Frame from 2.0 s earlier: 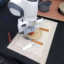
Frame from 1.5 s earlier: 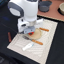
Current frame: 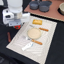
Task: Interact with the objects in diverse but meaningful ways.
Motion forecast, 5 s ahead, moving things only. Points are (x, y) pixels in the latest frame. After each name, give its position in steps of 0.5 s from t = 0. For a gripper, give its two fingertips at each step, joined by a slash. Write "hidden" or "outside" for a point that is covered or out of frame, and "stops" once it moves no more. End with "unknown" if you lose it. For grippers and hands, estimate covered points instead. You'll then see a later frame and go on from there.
red toy strawberry: (17, 26) (19, 20) (22, 17) (23, 17) stops
gripper: (15, 26)/(21, 25) (17, 20)/(22, 19) (19, 17)/(24, 16) (20, 18)/(24, 16) (21, 17)/(26, 14) (25, 10)/(30, 6) (29, 9)/(35, 5) (31, 13)/(37, 9) (32, 16)/(36, 11) (33, 17)/(36, 12) (36, 20)/(39, 15)

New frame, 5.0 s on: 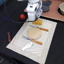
yellow toy bread loaf: (37, 22) (37, 22) (37, 22) (37, 23) (38, 19) (39, 14) (36, 11) (30, 13) (26, 16) (22, 21) (17, 27)
gripper: (36, 20)/(39, 15) (36, 23)/(40, 17) (36, 24)/(39, 19) (36, 24)/(39, 20) (37, 23)/(39, 19) (39, 14)/(41, 11) (35, 11)/(37, 8) (29, 13)/(32, 11) (24, 16)/(28, 14) (19, 22)/(23, 19) (14, 28)/(19, 25)

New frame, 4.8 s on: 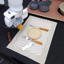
yellow toy bread loaf: (18, 25) (15, 28) (15, 28) (15, 28) (15, 28) (15, 28) (15, 28) (15, 28) (15, 28) hidden hidden
gripper: (16, 26)/(21, 23) (12, 29)/(17, 26) (11, 25)/(18, 21) (12, 23)/(20, 18) (16, 26)/(24, 21) (20, 30)/(27, 24) (21, 30)/(28, 24) (22, 30)/(25, 23) (23, 33)/(25, 25) (25, 38)/(27, 30) (25, 47)/(27, 37)

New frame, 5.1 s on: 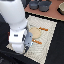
white toy fish: (28, 46) hidden hidden hidden hidden hidden hidden (33, 31) (38, 22) (41, 16) (42, 15)
gripper: (25, 48)/(27, 38) (26, 51)/(27, 41) (27, 50)/(27, 41) (27, 50)/(26, 41) (27, 48)/(27, 41) (27, 46)/(27, 43) (27, 45)/(27, 42) (32, 34)/(31, 31) (39, 22)/(38, 20) (44, 14)/(43, 12) (44, 12)/(42, 11)

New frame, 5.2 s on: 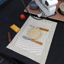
white toy fish: (42, 14) (41, 18) (40, 21) (40, 22) stops
gripper: (43, 14)/(42, 12) (42, 19)/(41, 17) (41, 21)/(40, 19) (44, 22)/(39, 18) (45, 15)/(39, 10) (41, 12)/(36, 7) (37, 13)/(33, 7) (33, 15)/(30, 9) (29, 18)/(27, 11) (24, 22)/(24, 14) (18, 26)/(22, 19)

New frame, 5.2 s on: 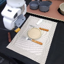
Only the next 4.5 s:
brown toy sausage: (9, 37) (9, 37) (9, 37) (9, 37) (9, 37) (9, 37) (10, 37) (11, 37) (7, 37) (3, 35)
gripper: (15, 28)/(21, 21) (9, 31)/(17, 26) (4, 35)/(14, 32) (3, 37)/(13, 36) (5, 38)/(14, 37) (5, 38)/(14, 37) (5, 38)/(15, 37) (10, 38)/(13, 38) (7, 38)/(9, 38) (1, 36)/(3, 36)

